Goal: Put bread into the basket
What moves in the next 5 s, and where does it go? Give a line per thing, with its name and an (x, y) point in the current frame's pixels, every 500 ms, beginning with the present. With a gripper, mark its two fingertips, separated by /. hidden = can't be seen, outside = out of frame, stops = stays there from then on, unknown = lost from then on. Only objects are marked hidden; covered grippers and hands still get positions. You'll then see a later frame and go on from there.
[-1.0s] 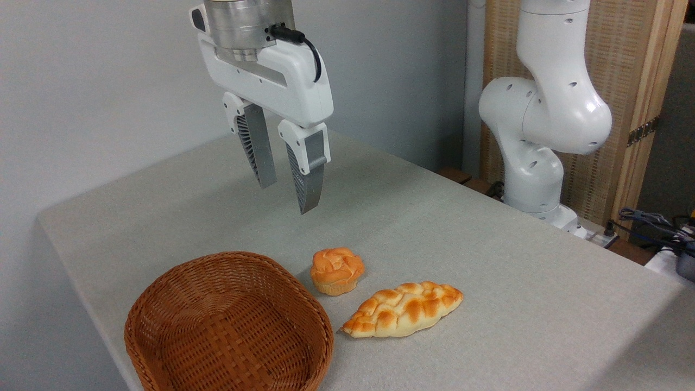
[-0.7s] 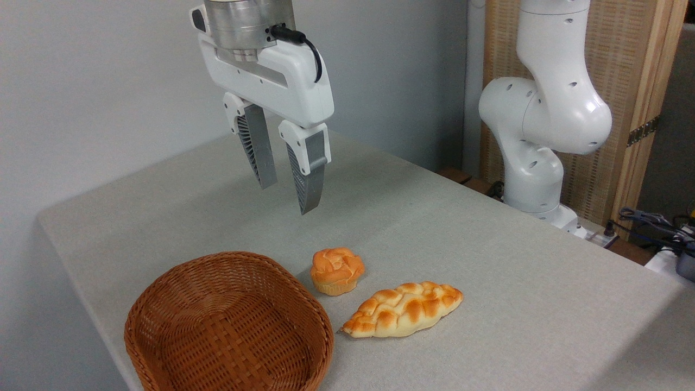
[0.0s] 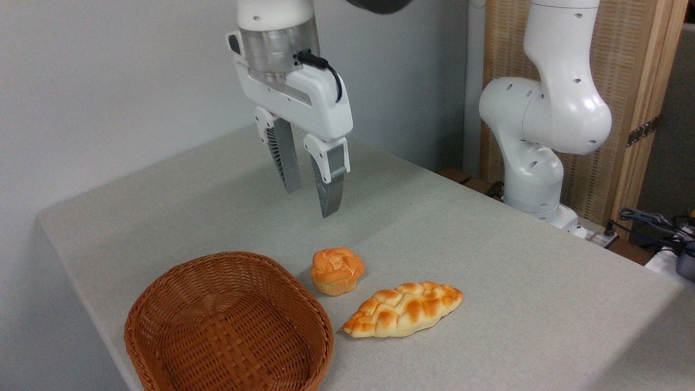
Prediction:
orange muffin: (337, 272) (337, 272) (336, 269) (331, 258) (324, 241) (278, 267) (232, 293) (224, 325) (230, 340) stops
robot gripper: (293, 190)/(330, 214) (311, 231)/(339, 258) (329, 258)/(350, 281) (327, 258)/(342, 273) (320, 240)/(333, 253) (275, 265)/(287, 280) (231, 291)/(242, 307) (208, 298)/(224, 325) (226, 223)/(255, 262) (269, 177)/(302, 200) (278, 186)/(319, 207)

